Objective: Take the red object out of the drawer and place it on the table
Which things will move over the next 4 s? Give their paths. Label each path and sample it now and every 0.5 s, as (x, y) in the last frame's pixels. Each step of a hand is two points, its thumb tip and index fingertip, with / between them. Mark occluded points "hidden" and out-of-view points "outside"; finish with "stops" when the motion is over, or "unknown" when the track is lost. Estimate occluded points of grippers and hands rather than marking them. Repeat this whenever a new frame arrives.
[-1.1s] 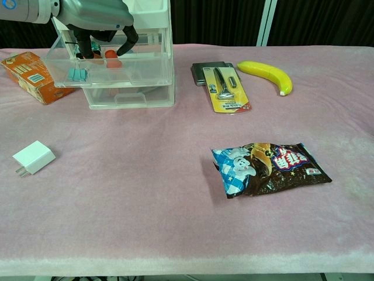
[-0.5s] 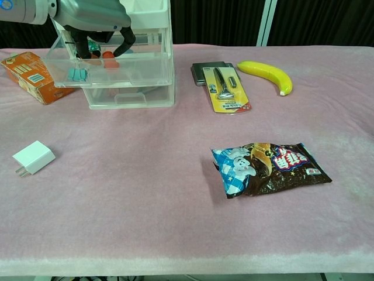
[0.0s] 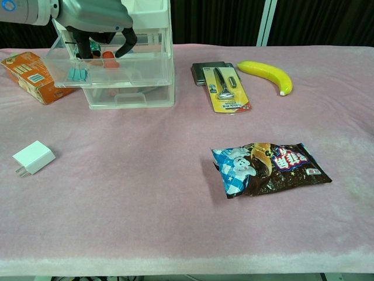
small red cap: (110, 60) (109, 59) (117, 6) (60, 19) (47, 104) (54, 144) (62, 162) (64, 169) (64, 169)
robot hand: (102, 63)/(117, 56) (102, 61)/(116, 55) (109, 6)/(121, 0) (50, 22)/(66, 9) (37, 105)/(54, 96) (45, 146)/(61, 138) (52, 164)/(69, 154) (40, 155)/(53, 135) (24, 131)/(26, 103)

